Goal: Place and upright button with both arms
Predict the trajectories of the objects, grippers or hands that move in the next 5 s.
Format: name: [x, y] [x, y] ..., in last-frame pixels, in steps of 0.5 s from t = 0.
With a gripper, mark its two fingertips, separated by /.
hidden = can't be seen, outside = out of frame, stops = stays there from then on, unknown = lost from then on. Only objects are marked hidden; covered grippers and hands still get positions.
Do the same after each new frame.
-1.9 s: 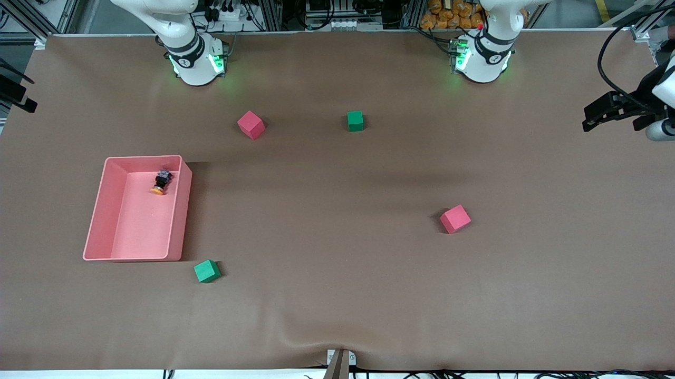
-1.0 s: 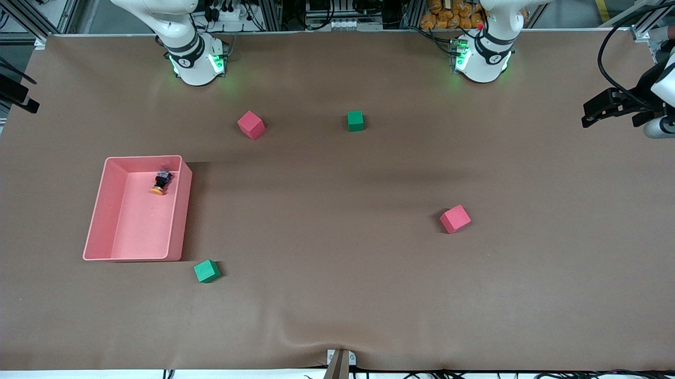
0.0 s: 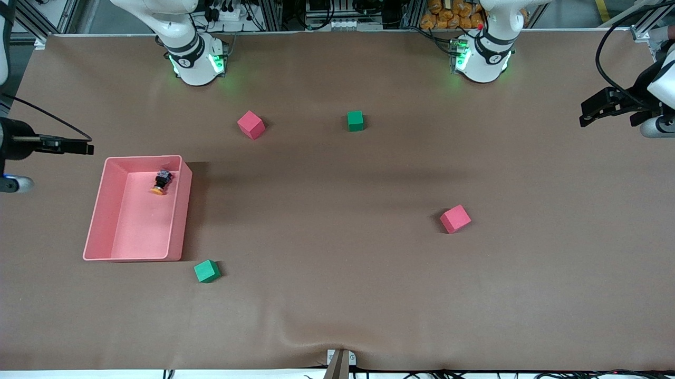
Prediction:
black push button with orange cap: [161, 182] [161, 182] [161, 182] [161, 182] [161, 182] [161, 182] [161, 182] [161, 182] [156, 179] [153, 189] [213, 198]
robot's left gripper: [583, 123]/[630, 122] [579, 123]/[626, 122] [575, 123]/[622, 122] [577, 123]/[623, 122] [575, 123]/[622, 123] [574, 123]/[620, 123] stops
robot's right gripper: [56, 147]/[92, 150] [85, 169]/[117, 171] [115, 179]/[143, 181] [133, 179]/[159, 181] [139, 180]/[165, 181] [144, 184]/[170, 185] [141, 186]/[166, 188] [149, 185]/[169, 188] [153, 180]/[162, 181] [136, 191]/[146, 190] [214, 206]/[226, 203]

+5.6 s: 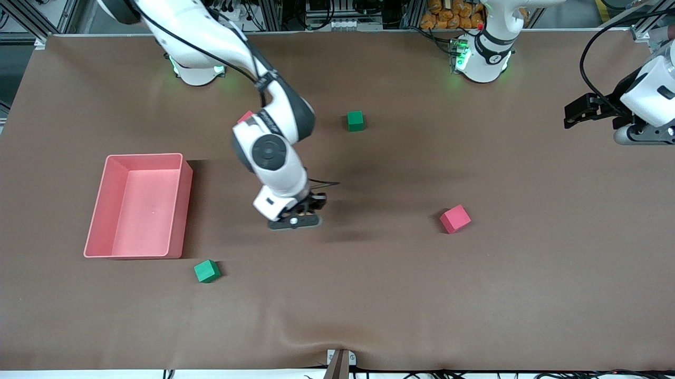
black push button with orange cap: [313, 204] [322, 206] [330, 208] [339, 210] [339, 210] [339, 210] [339, 210] [339, 210] [339, 210] hidden hidden
robot's left gripper: [567, 125]/[612, 125] [556, 129]/[600, 130] [540, 137]/[583, 139] [509, 145]/[548, 150] [462, 156]/[497, 160] [428, 171]/[461, 175] [386, 186]/[417, 186] [358, 197]/[386, 195] [337, 198]/[363, 195] [332, 201]/[357, 199] [326, 200]/[349, 199]
robot's right gripper: [302, 213]/[313, 212] [329, 215]/[339, 214] [324, 225]/[349, 221] [258, 215]/[294, 213] [171, 171]/[210, 171] [59, 132]/[102, 132] [17, 127]/[61, 124] [14, 127]/[58, 124] [12, 128]/[57, 126] [10, 128]/[55, 125] [4, 126]/[49, 125]

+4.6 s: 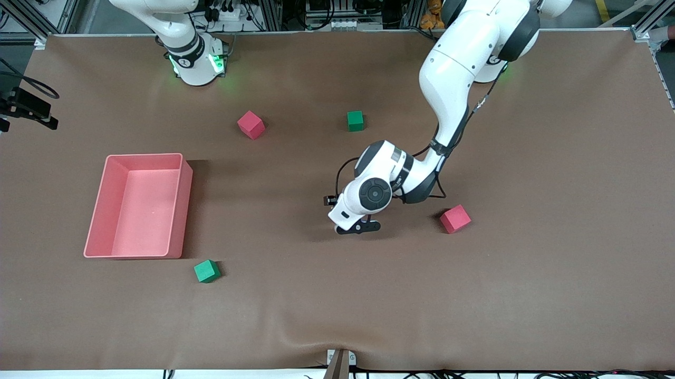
black push button with orange cap: hidden hidden hidden hidden hidden [315, 202] [310, 198] [310, 186] [311, 182] stops
robot's left gripper: [331, 201]/[355, 199] [326, 201]/[349, 199] [330, 204]/[345, 203] [332, 205]/[344, 204] [322, 205]/[335, 204] [308, 198]/[321, 194] [303, 200]/[316, 195] [303, 190]/[315, 186] [306, 188]/[318, 185] [307, 189]/[319, 187] [311, 191]/[323, 189]

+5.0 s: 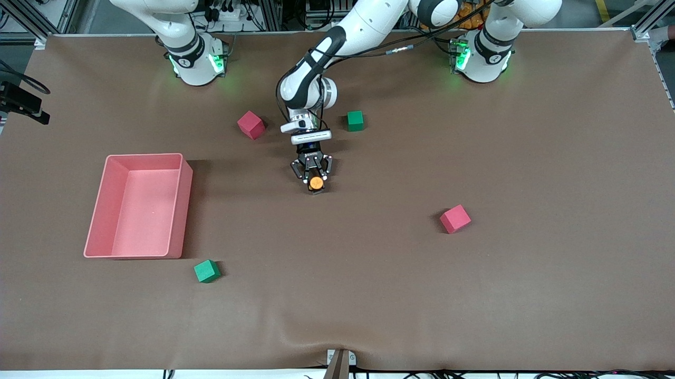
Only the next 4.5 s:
robot's left gripper: [311, 191]/[323, 189] [301, 181]/[326, 177] [292, 146]/[316, 137] [290, 113]/[316, 100] [322, 103]/[356, 85] [414, 111]/[458, 93] [502, 132]/[547, 118] [560, 147]/[602, 136] [563, 154]/[605, 145] [561, 144]/[603, 137]
robot's right gripper: [1, 121]/[46, 120] [1, 121]/[46, 120] [1, 122]/[46, 120] [2, 123]/[47, 121] [8, 126]/[53, 124] [40, 142]/[84, 136] [35, 146]/[80, 140] [32, 145]/[73, 139] stops

